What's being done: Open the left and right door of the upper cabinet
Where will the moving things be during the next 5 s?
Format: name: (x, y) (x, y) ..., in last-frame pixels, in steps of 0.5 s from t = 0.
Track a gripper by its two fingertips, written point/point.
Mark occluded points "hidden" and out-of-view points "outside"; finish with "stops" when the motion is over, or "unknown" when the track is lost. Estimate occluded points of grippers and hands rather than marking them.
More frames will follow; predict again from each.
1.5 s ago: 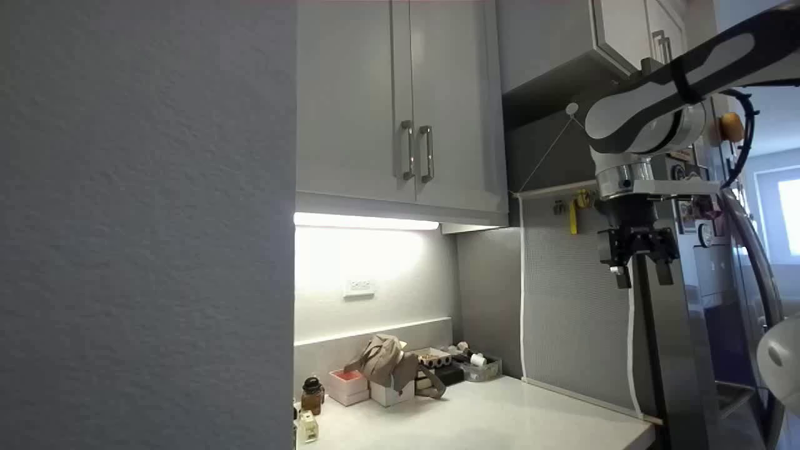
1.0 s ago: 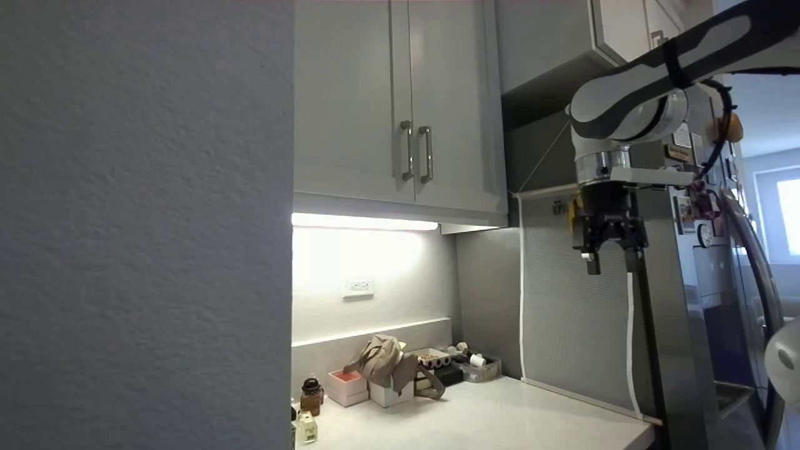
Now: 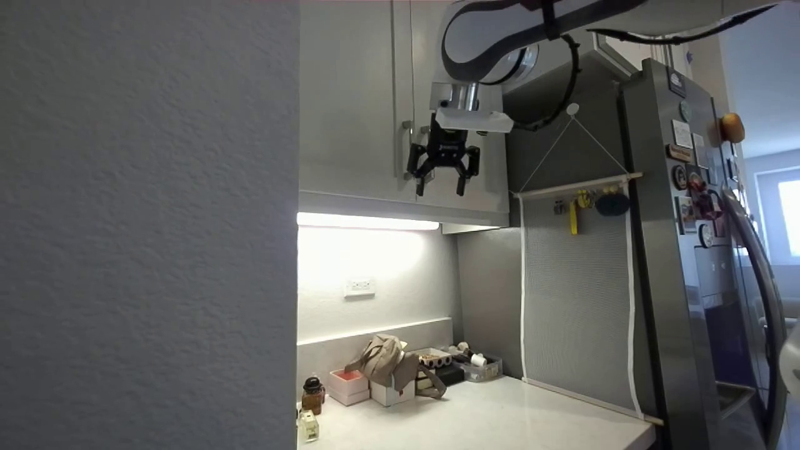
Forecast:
gripper: (459, 195)/(422, 195) (441, 171)/(406, 171) (432, 156)/(399, 155) (431, 150)/(399, 148) (430, 148)/(398, 146) (422, 145)/(391, 141) (410, 149)/(385, 145) (411, 150)/(392, 146) (410, 150)/(398, 147) (413, 160)/(400, 157) (411, 161)/(406, 160)

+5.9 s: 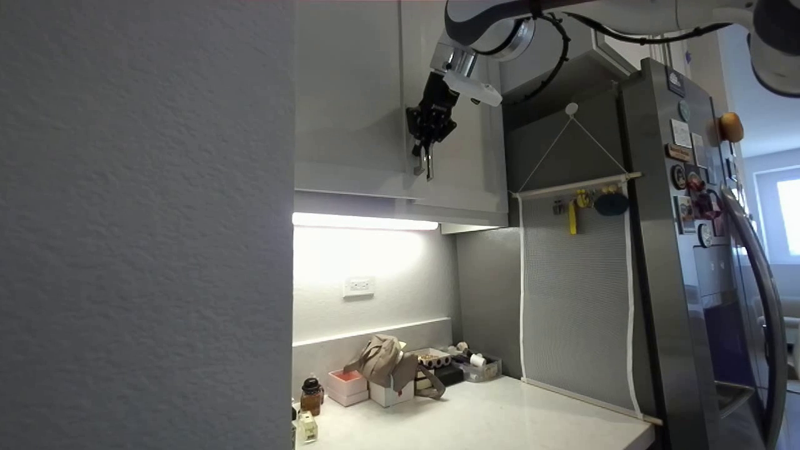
white cabinet door with handle: (354, 94) (358, 92) (362, 90) (368, 86) stops
gripper: (421, 156)/(415, 155) (428, 149)/(423, 148) (439, 136)/(433, 134) (443, 117)/(436, 115) (440, 101)/(429, 99) (437, 81)/(402, 67) (446, 65)/(418, 29) (475, 27)/outside (499, 6)/outside outside (468, 10)/outside

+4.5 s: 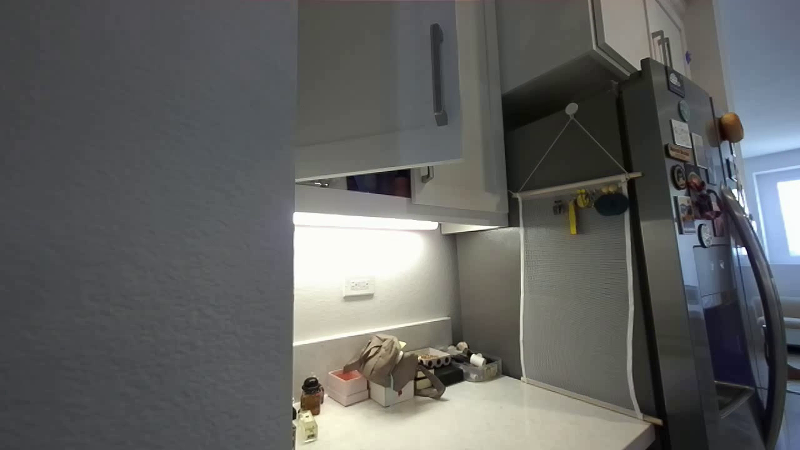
white cabinet door with handle: (372, 82) (372, 82) (372, 82) (371, 83) (367, 78) (354, 75) (342, 71) (323, 66) (310, 63) stops
gripper: outside (465, 12)/outside (441, 21)/outside (426, 10)/outside outside outside outside (409, 13)/outside (451, 61)/(443, 16) (459, 108)/(444, 75) (467, 145)/(441, 130)

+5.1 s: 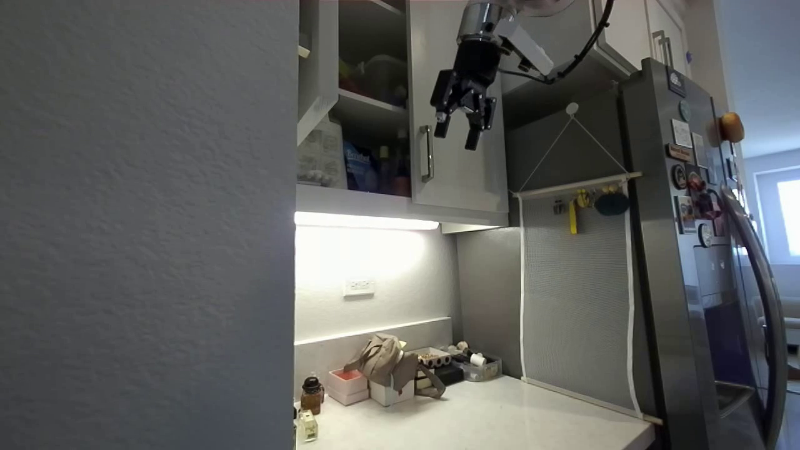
gripper: (468, 150)/(440, 139) (474, 163)/(442, 159) (468, 163)/(435, 164) (461, 163)/(428, 166) (452, 155)/(419, 158) (447, 153)/(415, 157) (441, 155)/(412, 159) (441, 155)/(410, 157) (442, 151)/(410, 153) (444, 149)/(412, 150) (457, 152)/(425, 153)

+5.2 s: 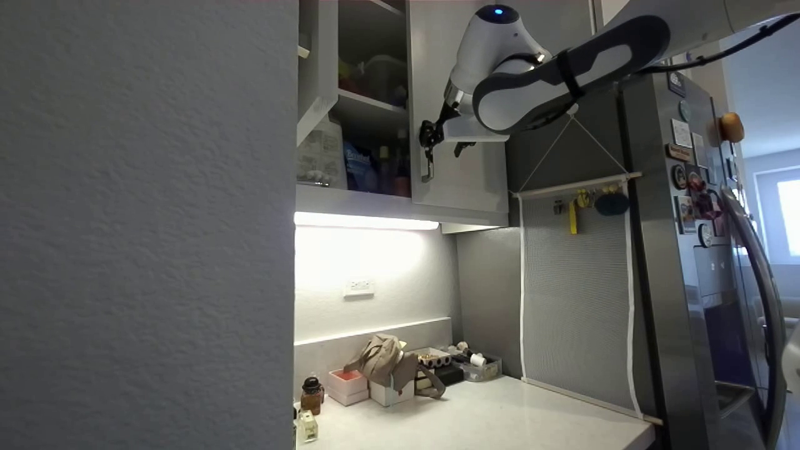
white cabinet door with handle: (458, 103) (458, 103) (458, 103) (458, 103) (458, 103) (458, 103) (460, 102) (464, 102) (471, 101) (479, 100) (487, 99)
gripper: (455, 154)/(428, 154) (438, 155)/(429, 156) (439, 155)/(431, 156) (455, 155)/(429, 156) (449, 160)/(417, 162) (435, 165)/(421, 166) (433, 165)/(426, 165) (445, 162)/(438, 162) (474, 155)/(467, 156) (509, 149)/(502, 150) (532, 137)/(524, 139)

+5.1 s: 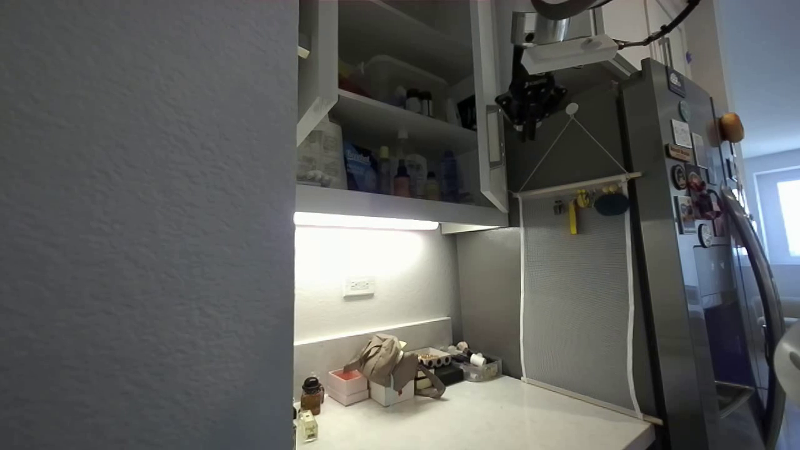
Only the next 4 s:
white cabinet door with handle: (489, 99) (489, 99) (489, 99) (494, 98) (504, 98) (513, 98) (529, 96) stops
gripper: (529, 139)/(522, 140) (496, 140)/(489, 140) (468, 145)/(461, 145) (452, 144)/(451, 144) (473, 144)/(473, 144) (514, 141)/(514, 141) (554, 142)/(554, 142) (576, 147)/(576, 147) (581, 152)/(580, 152)

